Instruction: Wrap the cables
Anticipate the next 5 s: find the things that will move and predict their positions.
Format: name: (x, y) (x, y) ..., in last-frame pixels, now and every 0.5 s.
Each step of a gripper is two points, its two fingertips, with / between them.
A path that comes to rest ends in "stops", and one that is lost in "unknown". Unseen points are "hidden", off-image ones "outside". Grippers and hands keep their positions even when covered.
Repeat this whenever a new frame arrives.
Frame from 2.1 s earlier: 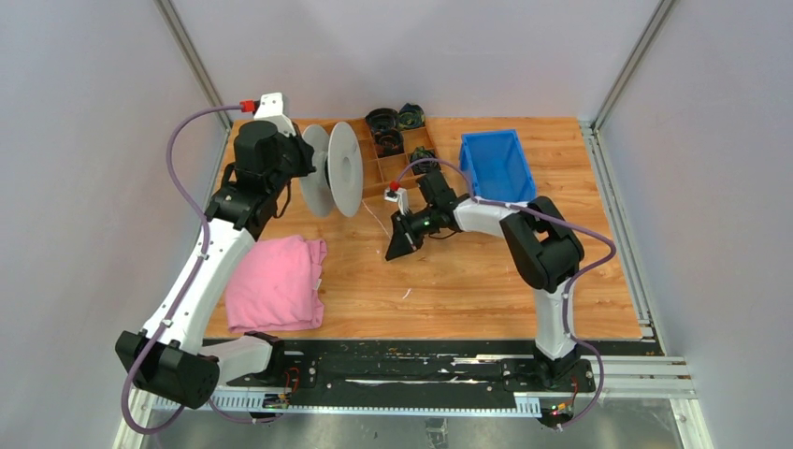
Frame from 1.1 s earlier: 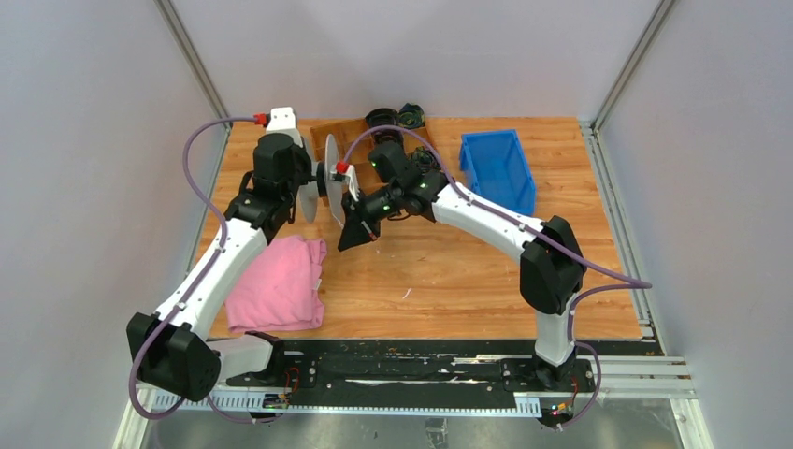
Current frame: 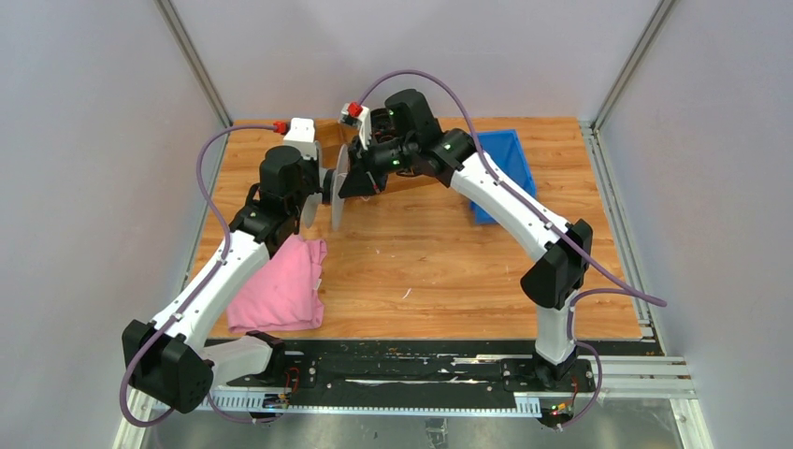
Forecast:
grey cable spool: (326, 186) (329, 188) (332, 191) (334, 191) (337, 190) (338, 190) (338, 190) (335, 189) (328, 180) (309, 159) (307, 160)
thin white cable: (353, 198) (357, 205) (360, 211) (368, 213) (377, 215) (382, 217) (382, 218) (394, 194) (399, 191) (375, 227) (352, 249)
robot's left gripper: (312, 163)/(312, 163) (314, 165)/(314, 165) (319, 166)/(319, 166) (319, 168)/(319, 168) (321, 160)/(321, 160) (325, 164)/(325, 164) (325, 164)/(325, 164) (320, 163)/(320, 163) (312, 155)/(312, 155) (288, 138)/(288, 138) (283, 137)/(283, 137)
robot's right gripper: (340, 194)/(341, 192) (352, 171)/(354, 168) (365, 151)/(367, 149) (375, 165)/(378, 160) (393, 196)/(401, 190) (384, 215)/(396, 211) (386, 217)/(388, 217) (413, 176)/(413, 176) (439, 180)/(440, 180) (424, 247)/(424, 246) (374, 292)/(374, 292)

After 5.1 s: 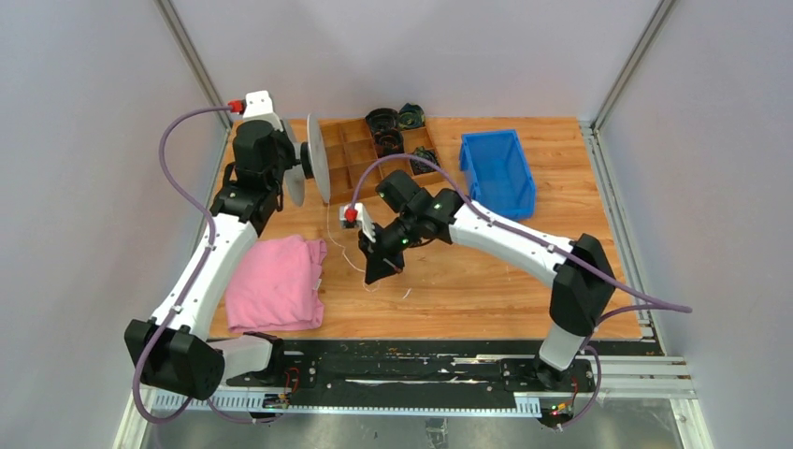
grey cable spool: (306, 160) (313, 181) (334, 191) (347, 199) (353, 206) (363, 209) (358, 196) (355, 184) (345, 179) (335, 179) (332, 179)
thin white cable: (347, 254) (351, 205) (369, 157) (376, 145) (389, 146) (402, 156) (416, 176) (408, 199) (392, 218) (373, 233) (364, 240)
robot's left gripper: (283, 140)/(283, 140) (296, 158)/(296, 158) (325, 167)/(325, 167) (340, 174)/(340, 175) (348, 180)/(348, 180) (356, 183)/(356, 183) (347, 170)/(347, 170) (342, 160)/(342, 160) (322, 156)/(322, 156) (308, 158)/(308, 158) (311, 158)/(311, 158)
robot's right gripper: (366, 282)/(366, 282) (357, 211)/(357, 210) (372, 159)/(373, 158) (388, 134)/(389, 133) (406, 128)/(406, 128) (414, 150)/(414, 150) (420, 175)/(421, 175) (413, 190)/(414, 189) (388, 217)/(388, 217) (368, 232)/(368, 232) (351, 230)/(352, 230)

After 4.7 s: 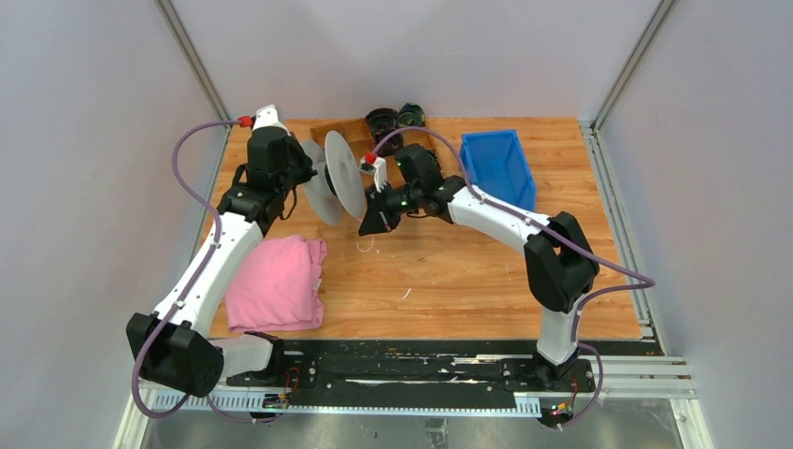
grey cable spool: (333, 179) (332, 179) (330, 180) (335, 185) (340, 188) (341, 190) (344, 193) (348, 196) (350, 197) stops
thin white cable: (365, 241) (362, 239) (357, 234) (349, 223) hidden hidden hidden hidden hidden hidden hidden
robot's left gripper: (308, 159)/(308, 159) (311, 157)/(311, 157) (311, 160)/(311, 160) (318, 163)/(318, 163) (329, 165)/(329, 165) (332, 167)/(332, 167) (338, 170)/(338, 170) (344, 172)/(344, 172) (347, 172)/(347, 172) stops
robot's right gripper: (359, 233)/(359, 233) (350, 230)/(350, 229) (346, 231)/(347, 229) (336, 223)/(337, 223) (338, 216)/(339, 216) (339, 219)/(340, 218) (341, 221)/(342, 219) (343, 221)/(343, 220) (346, 219)/(347, 217) (351, 212)/(352, 210) (356, 207)/(356, 206)

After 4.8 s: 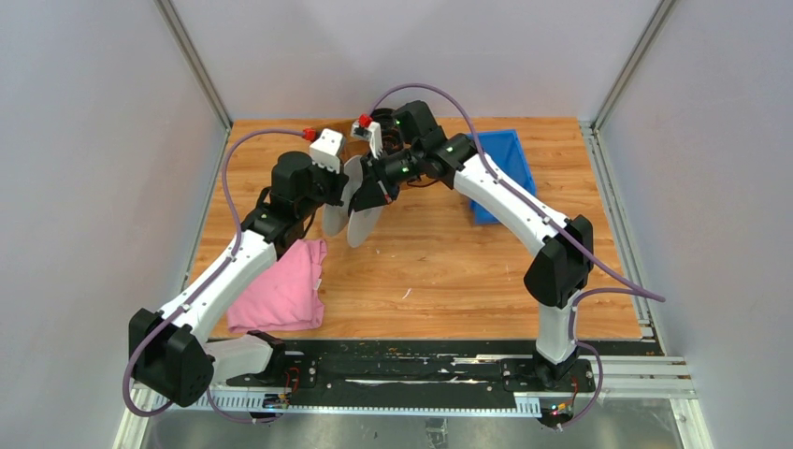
grey cable spool: (351, 201) (356, 205) (365, 216) (371, 225) (374, 228) (375, 231) (374, 228) (375, 229) (373, 227) (372, 224) (369, 222)
robot's left gripper: (349, 177)/(349, 177) (355, 179)/(355, 179) (367, 190)/(367, 190) (372, 197)/(372, 197) (376, 201)/(376, 202) (375, 205)/(375, 205) (371, 202)/(371, 202) (372, 202)/(372, 202) (370, 201)/(370, 201) (368, 197)/(368, 197) (365, 194)/(365, 194)
robot's right gripper: (355, 207)/(355, 207) (357, 207)/(357, 207) (353, 209)/(353, 208) (360, 209)/(360, 209) (368, 211)/(368, 211) (375, 214)/(375, 213) (384, 213)/(384, 213) (385, 214)/(385, 214) (391, 213)/(391, 210) (395, 212)/(395, 207) (404, 209)/(404, 201)

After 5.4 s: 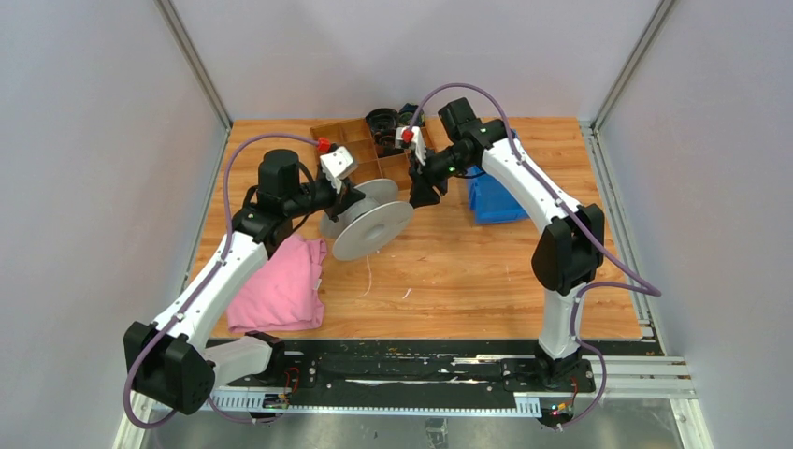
grey cable spool: (367, 220) (354, 201) (346, 190) (346, 191) (346, 197) (353, 209) (354, 210) (354, 210) (352, 207) (333, 181) (325, 176)
thin white cable: (368, 275) (374, 258) (384, 244) (382, 243) hidden hidden hidden hidden hidden (367, 237) (348, 231)
robot's left gripper: (364, 193)/(364, 193) (349, 177)/(349, 177) (331, 165)/(331, 165) (330, 167)/(330, 167) (330, 169)/(330, 169) (339, 184)/(339, 184) (340, 186)/(340, 186) (339, 186)/(339, 186) (335, 185)/(335, 185) (313, 160)/(313, 160) (303, 156)/(303, 156)
robot's right gripper: (409, 207)/(411, 196) (419, 196)/(425, 187) (398, 226)/(407, 221) (388, 242)/(396, 238) (392, 234)/(400, 227) (394, 237)/(401, 229) (398, 233)/(406, 225) (396, 230)/(401, 226) (394, 232)/(394, 232) (373, 248)/(374, 248) (345, 231)/(345, 231)

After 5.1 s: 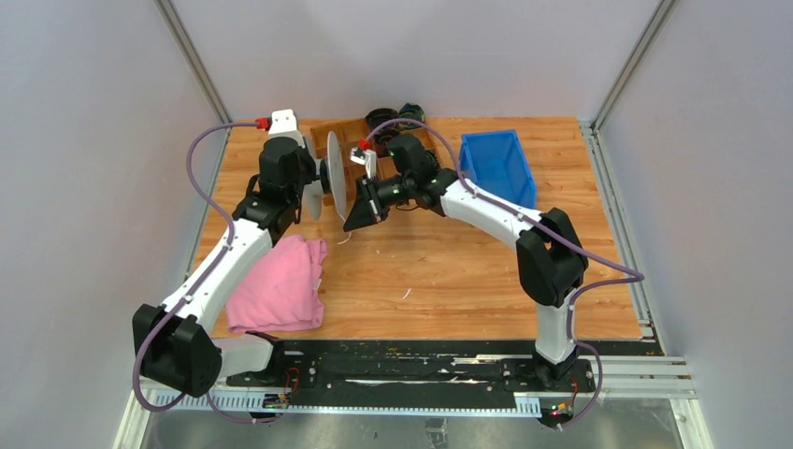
grey cable spool: (325, 176) (329, 180) (336, 188) (342, 200) (352, 206) (361, 213) (368, 220) (372, 224) (374, 228) (364, 227) (361, 228)
thin white cable: (346, 231) (340, 216) (342, 208) (345, 203) (355, 205) (364, 202) (371, 196) (372, 197) (370, 202) (365, 220) (357, 226)
robot's left gripper: (304, 156)/(304, 156) (315, 159)/(315, 159) (328, 169)/(328, 169) (341, 177)/(341, 177) (352, 183)/(352, 183) (359, 191)/(359, 191) (364, 192)/(364, 192) (373, 197)/(373, 197) (371, 197)/(371, 197) (366, 202)/(366, 202) (365, 205)/(365, 205)
robot's right gripper: (344, 229)/(344, 229) (336, 210)/(336, 209) (343, 200)/(343, 199) (348, 194)/(349, 193) (353, 190)/(353, 190) (367, 188)/(368, 187) (374, 185)/(375, 185) (377, 187)/(377, 186) (375, 195)/(375, 195) (371, 218)/(371, 218) (369, 228)/(369, 228)

